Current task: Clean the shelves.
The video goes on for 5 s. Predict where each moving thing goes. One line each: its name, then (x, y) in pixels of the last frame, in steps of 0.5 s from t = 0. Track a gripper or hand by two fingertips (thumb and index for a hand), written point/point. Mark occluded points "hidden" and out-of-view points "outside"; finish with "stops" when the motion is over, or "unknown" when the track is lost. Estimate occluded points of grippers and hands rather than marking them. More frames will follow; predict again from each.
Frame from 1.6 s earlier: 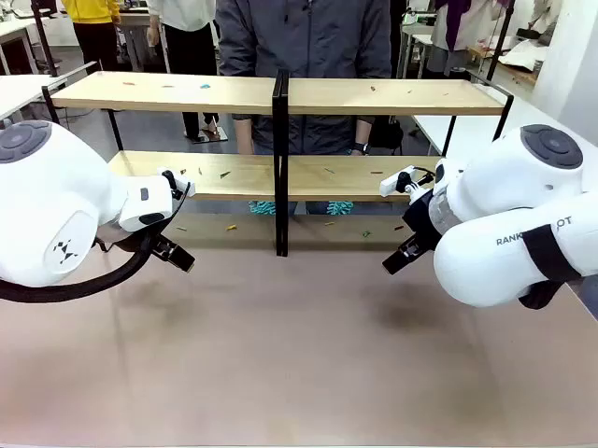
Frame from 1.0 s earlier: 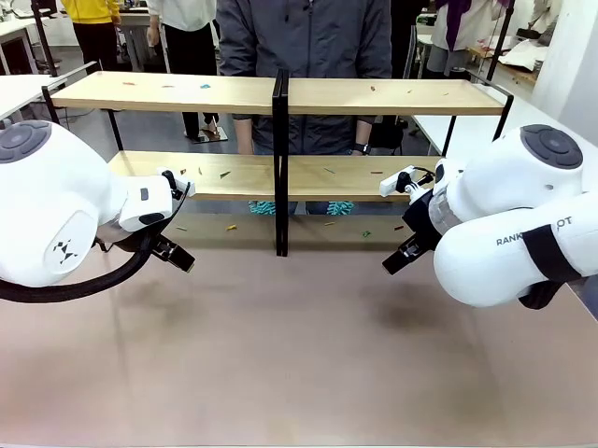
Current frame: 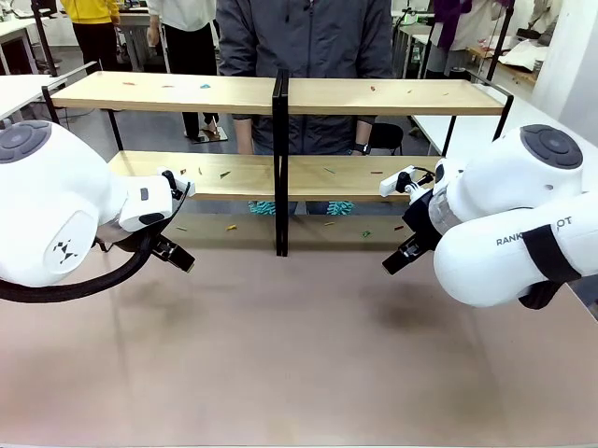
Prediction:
turquoise microfiber duster: (263, 193) (264, 193) (270, 192) (304, 162) (338, 51) (290, 7) (250, 7) (226, 18) (218, 32) (218, 41) (221, 42)
hand on the left: (256, 182)/(252, 191) (257, 182)/(253, 191) (261, 175)/(257, 186) (281, 130)/(279, 144) (298, 39)/(311, 53) (268, 2)/(284, 2) (235, 13)/(247, 14) (229, 33)/(246, 34) (233, 41)/(253, 36) (239, 42)/(257, 32) (241, 41)/(258, 30)
robot's left gripper: (188, 271)/(156, 251) (198, 243)/(166, 223) (149, 158)/(113, 131) (135, 135)/(97, 115) (105, 88)/(64, 83) (116, 91)/(75, 86) (117, 104)/(76, 98) (117, 112)/(77, 105) stops
robot's right gripper: (416, 247)/(386, 269) (424, 226)/(391, 247) (502, 128)/(461, 152) (509, 119)/(467, 141) (551, 85)/(503, 106) (555, 80)/(505, 98) (552, 80)/(503, 98) (551, 79)/(501, 98) (549, 71)/(494, 80) (541, 81)/(483, 75) (514, 104)/(453, 99)

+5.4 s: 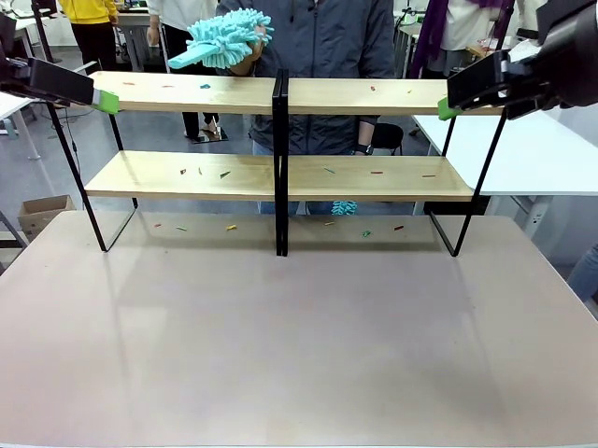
turquoise microfiber duster: (222, 41) (225, 41) (225, 38) (225, 35) (226, 34) (226, 33) (222, 35) (215, 31) (212, 33) (208, 28) (107, 7)
turquoise microfiber duster: (346, 193) (346, 193) (346, 193) (346, 193) (345, 193) (345, 193) (344, 193) (344, 193) (345, 193) (350, 193) (364, 193)
hand on the left: (242, 39)/(260, 28) (244, 38)/(261, 27) (244, 36)/(261, 24) (245, 34)/(262, 22) (245, 33)/(262, 21) (244, 32)/(261, 20) (241, 32)/(258, 20) (238, 30)/(254, 18) (235, 31)/(252, 20) (239, 33)/(254, 15) (290, 154)/(281, 166)
hand on the right: (350, 177)/(353, 189) (350, 177)/(353, 189) (350, 177)/(353, 189) (350, 177)/(353, 189) (350, 177)/(352, 189) (349, 177)/(352, 189) (349, 177)/(351, 189) (349, 177)/(351, 189) (349, 177)/(352, 189) (356, 179)/(359, 190) (371, 180)/(374, 191)
robot's left gripper: (117, 110)/(76, 103) (117, 110)/(76, 103) (117, 110)/(76, 103) (120, 112)/(93, 115) (61, 39)/(97, 93) (95, 39)/(119, 98) (175, 0)/(179, 58) (192, 18)/(192, 67) (196, 30)/(196, 57) (194, 39)/(194, 46) (95, 8)/(98, 17)

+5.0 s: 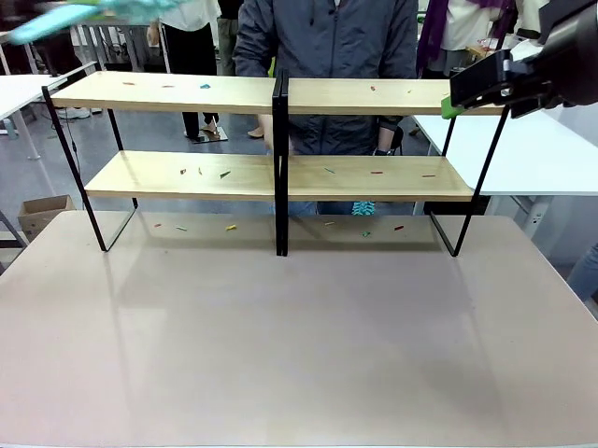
turquoise microfiber duster: (107, 7) (19, 30) hidden hidden hidden (30, 74) (83, 193) (134, 233) (179, 235) (76, 209) (66, 222)
turquoise microfiber duster: (364, 193) (363, 203) hidden (351, 207) (334, 202) (339, 194) (313, 183) (340, 191) (381, 198) (405, 199) (423, 198)
colored paper scraps: (365, 229) (365, 229) (365, 229) (365, 229) (365, 229) (365, 229) (365, 229) (374, 229) (391, 230) hidden hidden
hand on the left: (290, 154)/(281, 166) (244, 204)/(238, 212) (261, 208)/(255, 215) (270, 205)/(266, 213) (296, 185)/(289, 195) (309, 155)/(306, 165) (312, 142)/(318, 149) (341, 150)/(348, 156) (371, 155)/(380, 162) (390, 155)/(399, 162) (399, 154)/(408, 161)
hand on the right: (371, 180)/(374, 191) (367, 203)/(373, 212) (365, 207)/(371, 215) (361, 205)/(366, 213) (351, 191)/(355, 200) (367, 174)/(370, 186) (382, 171)/(385, 183) (385, 171)/(388, 182) (384, 171)/(387, 182) outside outside
robot's left gripper: (95, 8)/(98, 17) outside outside outside outside outside outside (15, 260)/(17, 262) (166, 249)/(163, 251) outside outside

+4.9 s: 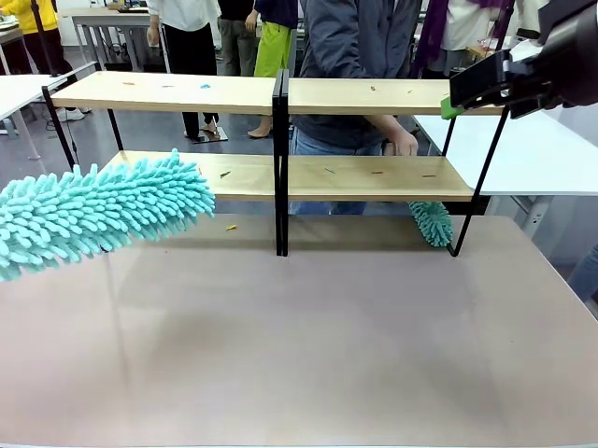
turquoise microfiber duster: (61, 222) (87, 219) (121, 222) (184, 221) (269, 198) (301, 205) (325, 205) (307, 179) (318, 182) (328, 185) (360, 188)
turquoise microfiber duster: (422, 200) (424, 193) (399, 189) (360, 189) hidden hidden hidden (262, 191) (202, 196) (143, 200) (172, 198)
colored paper scraps: (191, 227) hidden hidden hidden hidden (191, 227) (191, 227) (191, 227) hidden hidden (107, 226)
colored paper scraps: (377, 173) (377, 173) (377, 173) (377, 173) (377, 173) (377, 173) (377, 173) (377, 173) (380, 173) (383, 173) (400, 174)
hand on the left: (398, 155)/(409, 162) (403, 148)/(401, 158) (374, 147)/(365, 158) (306, 162)/(300, 172) (260, 183)/(254, 193) (257, 203)/(250, 211) outside outside outside outside outside
hand on the right: outside outside outside (376, 181)/(380, 191) (355, 200)/(360, 206) (369, 206)/(376, 213) (371, 200)/(376, 206) (363, 175)/(365, 186) (366, 174)/(368, 185) (369, 173)/(370, 184) outside
robot's left gripper: outside outside (83, 250)/(81, 253) (108, 250)/(105, 253) (251, 228)/(244, 231) (292, 235)/(285, 238) (320, 235)/(312, 237) (309, 196)/(301, 198) (309, 195)/(303, 197) (331, 212)/(324, 213) (365, 212)/(358, 213)

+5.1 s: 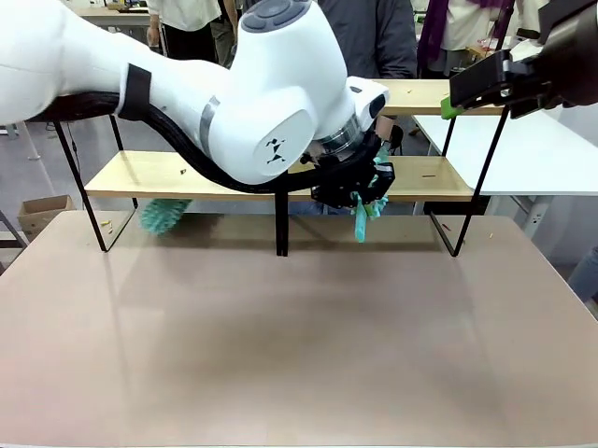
turquoise microfiber duster: (368, 189) (392, 189) (421, 201) (409, 208) (387, 213) (356, 222) (312, 238) (293, 256) (313, 278) (180, 190) (23, 42)
turquoise microfiber duster: (182, 198) (257, 196) hidden hidden hidden hidden hidden (161, 133) (145, 117) (190, 137) (261, 186)
colored paper scraps: (404, 175) (419, 175) hidden hidden hidden (446, 268) (446, 268) (446, 268) hidden (446, 268) (446, 268)
colored paper scraps: (203, 173) (203, 173) (203, 173) (203, 173) (203, 173) (203, 173) hidden hidden hidden hidden (105, 231)
hand on the left: outside outside (255, 206)/(249, 213) outside outside outside outside (197, 86)/(187, 92) (190, 82)/(179, 88) (230, 116)/(221, 126) (261, 171)/(257, 182)
robot's left gripper: (371, 214)/(364, 215) (389, 214)/(382, 215) (405, 227)/(398, 227) (348, 239)/(342, 238) (357, 245)/(351, 244) (283, 246)/(279, 246) (219, 280)/(215, 279) (234, 307)/(233, 304) (216, 312)/(217, 309) (134, 257)/(134, 258) outside

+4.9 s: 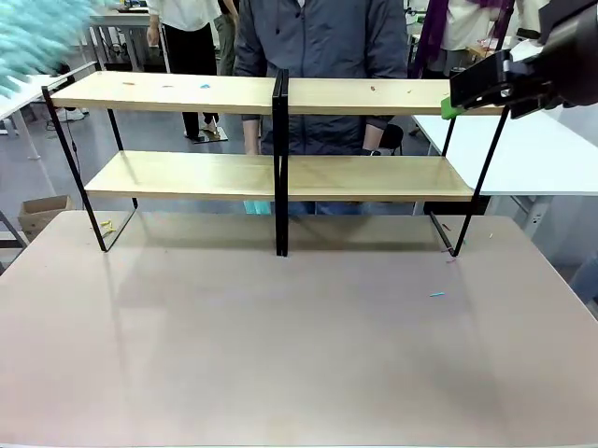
turquoise microfiber duster: (23, 42) hidden hidden hidden hidden hidden (11, 9) (131, 38) (159, 43) (184, 58) (207, 75)
turquoise microfiber duster: (257, 194) (275, 152) (294, 110) (312, 67) (337, 48) (395, 57) (432, 62) (448, 61) (450, 46) (431, 47) (376, 106)
colored paper scraps: (374, 89) (374, 89) (374, 89) (374, 89) (381, 90) hidden hidden hidden (468, 245) stops
hand on the left: (259, 179)/(254, 189) (271, 141)/(266, 152) (283, 102)/(278, 115) (295, 63)/(290, 78) (312, 41)/(314, 47) (355, 46)/(367, 39) (389, 54)/(402, 45) (403, 57)/(415, 45) (402, 49)/(412, 38) (380, 61)/(389, 50) (324, 118)/(335, 118)
hand on the right: (358, 180)/(361, 191) (364, 179)/(367, 191) (371, 179)/(374, 190) (377, 178)/(380, 189) (385, 177)/(388, 189) (393, 178)/(396, 189) (398, 179)/(401, 190) (401, 180)/(404, 191) (402, 180)/(405, 191) (398, 180)/(401, 191) (392, 180)/(395, 191)
robot's left gripper: outside outside outside outside outside outside outside (127, 53)/(121, 57) (145, 73)/(138, 77) (174, 86)/(167, 88) (193, 100)/(186, 101)

